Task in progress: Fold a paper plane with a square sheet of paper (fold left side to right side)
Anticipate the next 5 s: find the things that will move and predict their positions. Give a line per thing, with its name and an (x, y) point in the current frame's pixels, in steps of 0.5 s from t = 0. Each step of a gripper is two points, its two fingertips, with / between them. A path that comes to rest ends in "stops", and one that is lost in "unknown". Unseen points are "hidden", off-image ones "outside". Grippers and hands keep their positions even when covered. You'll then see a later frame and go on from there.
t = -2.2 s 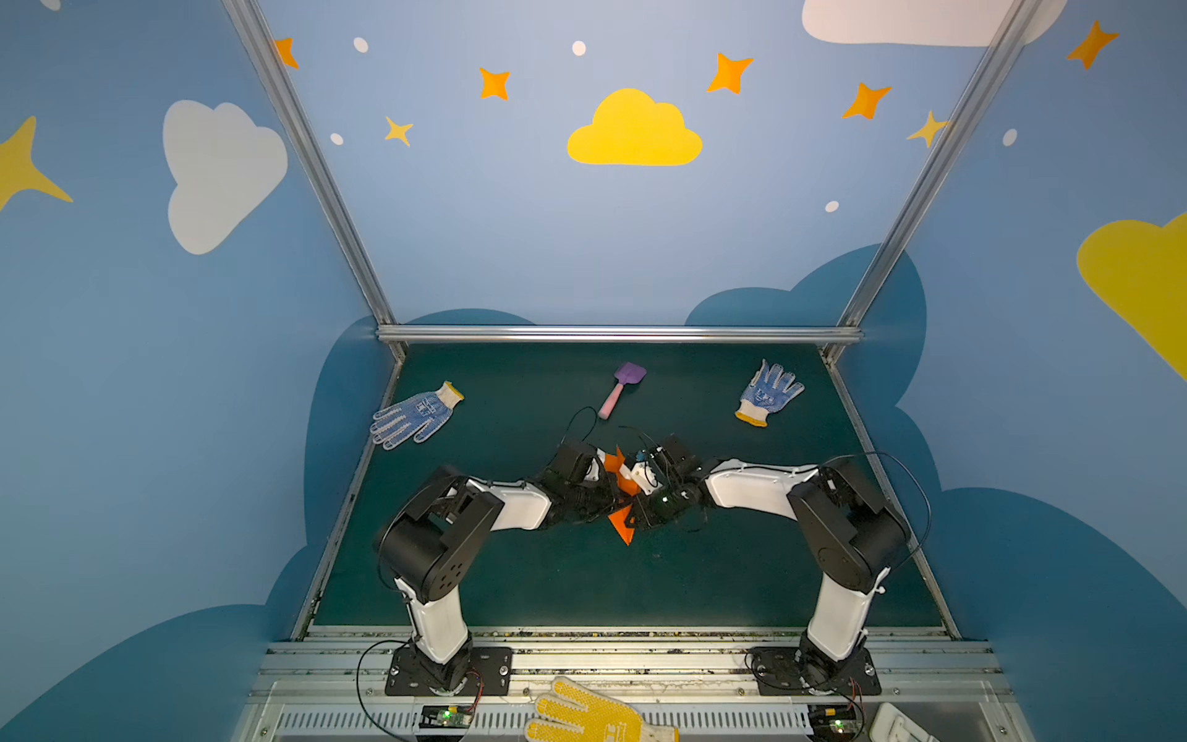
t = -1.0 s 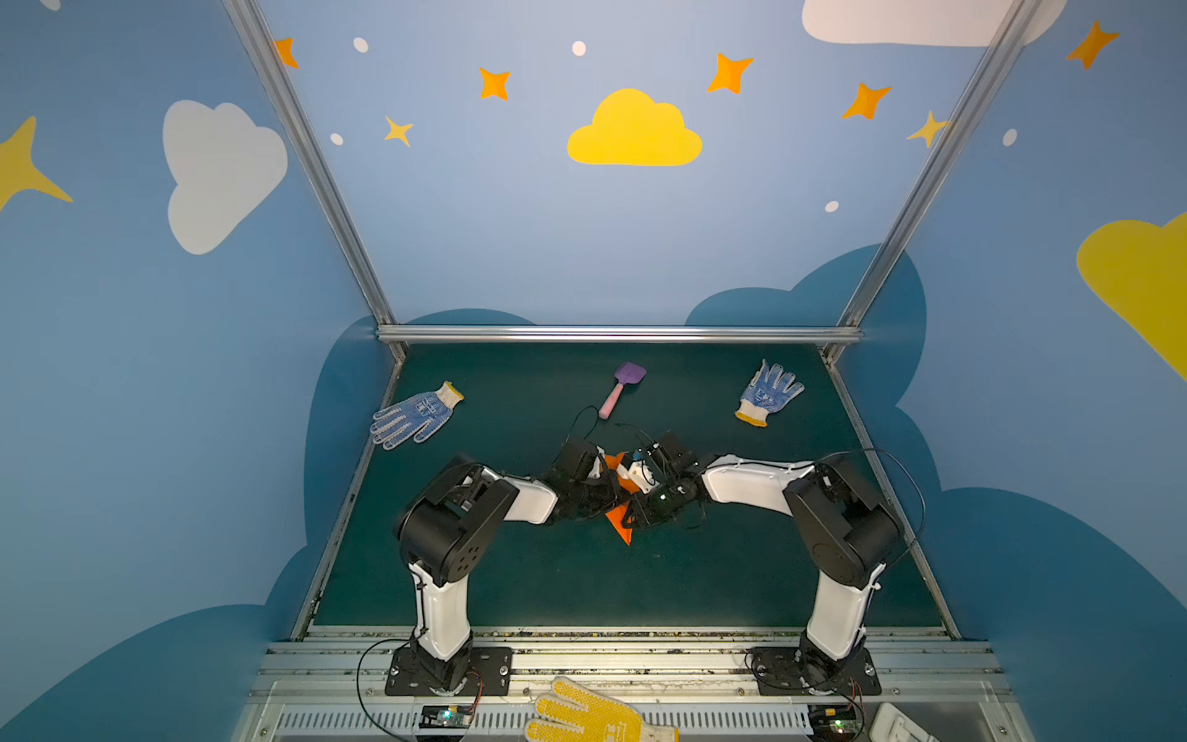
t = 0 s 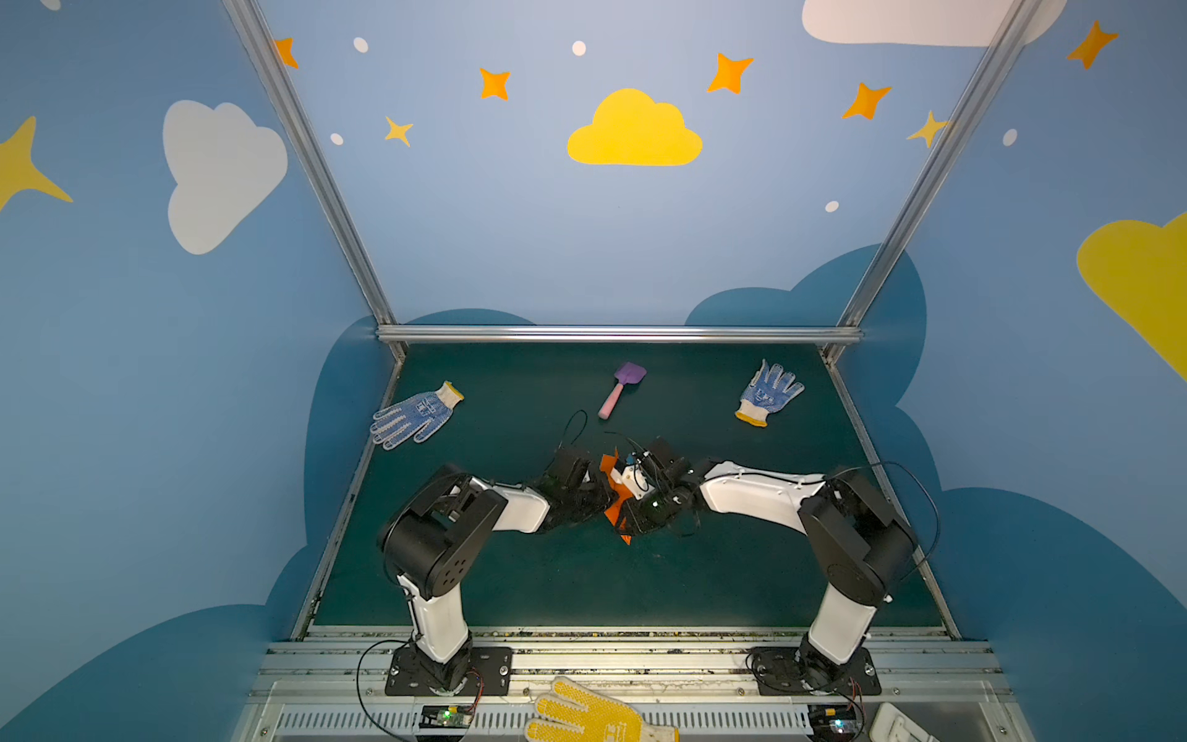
orange paper sheet: (619, 492) (622, 488) (625, 485) (633, 482) stops
left gripper: (618, 495)/(614, 501) (616, 490)/(612, 497) (616, 488)/(612, 496) (625, 494)/(621, 502) (627, 478)/(623, 486) (601, 458)/(597, 466) (627, 479)/(623, 486) stops
right gripper: (621, 534)/(619, 525) (631, 528)/(629, 520) (639, 523)/(637, 515) (644, 521)/(642, 514) (646, 522)/(644, 514) stops

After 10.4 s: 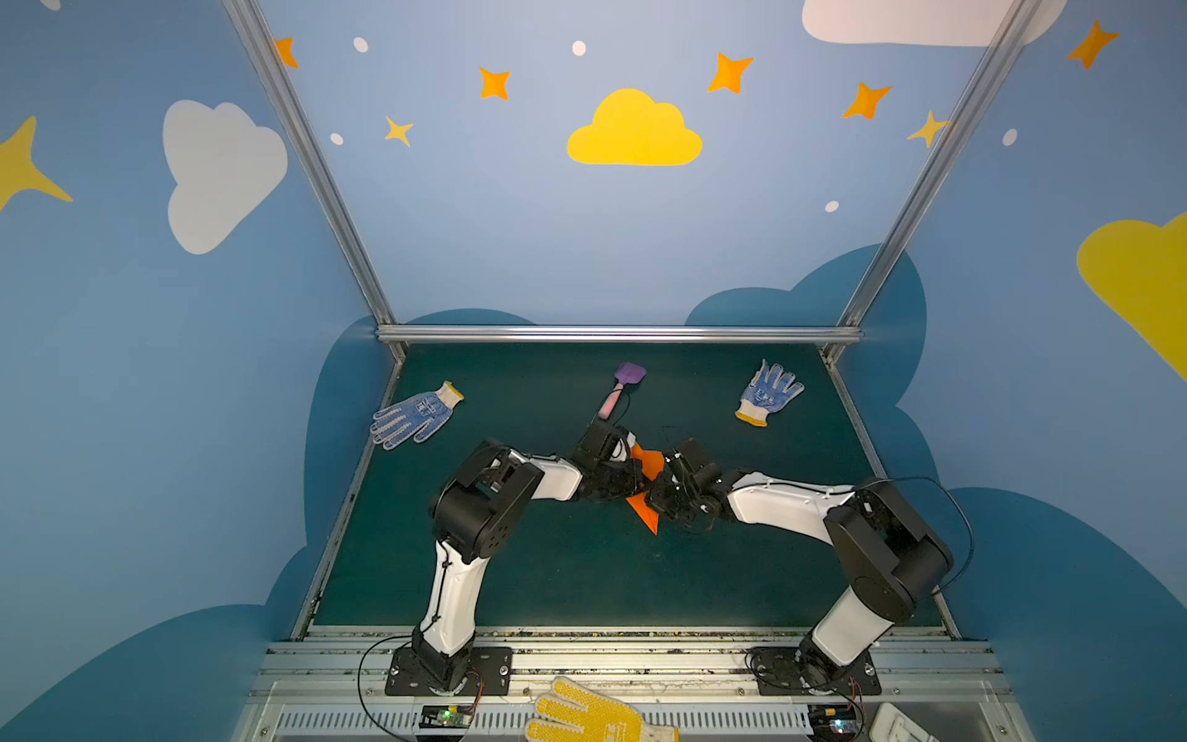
right gripper: (649, 505)/(645, 497) (652, 511)/(648, 504) (654, 518)/(650, 511) (657, 528)/(654, 521) (654, 523)/(652, 516) (652, 525)/(648, 517) (664, 540)/(661, 532) (664, 539)/(661, 531) (656, 529)/(654, 521) stops

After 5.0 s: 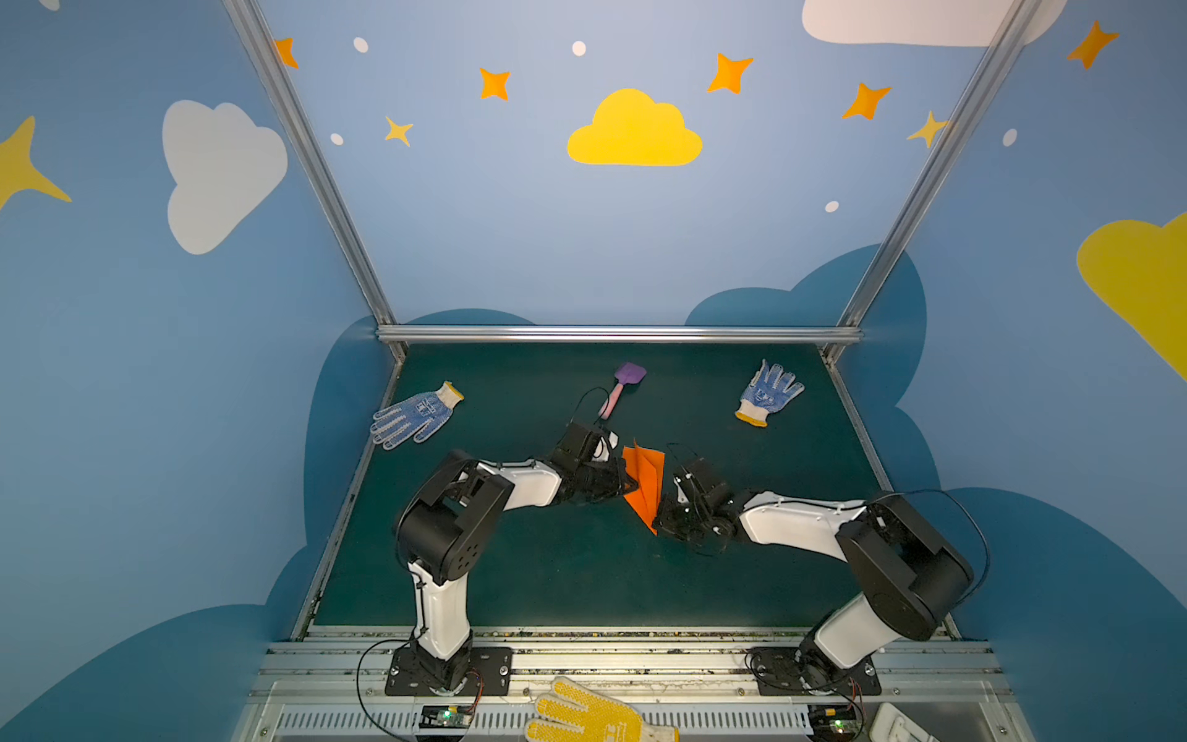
left gripper: (640, 482)/(636, 490) (651, 507)/(648, 514) (651, 503)/(647, 511) (649, 495)/(645, 502) (644, 482)/(641, 489) (637, 462)/(633, 470) (639, 459)/(636, 466) (648, 465)/(644, 473) stops
right gripper: (657, 529)/(655, 521) (657, 529)/(655, 521) (657, 529)/(655, 521) (657, 529)/(655, 521) (657, 529)/(655, 521) (657, 529)/(655, 521) (657, 528)/(654, 521) (657, 527)/(653, 520) (657, 527)/(653, 519) (657, 515)/(654, 509) (651, 503)/(649, 496)

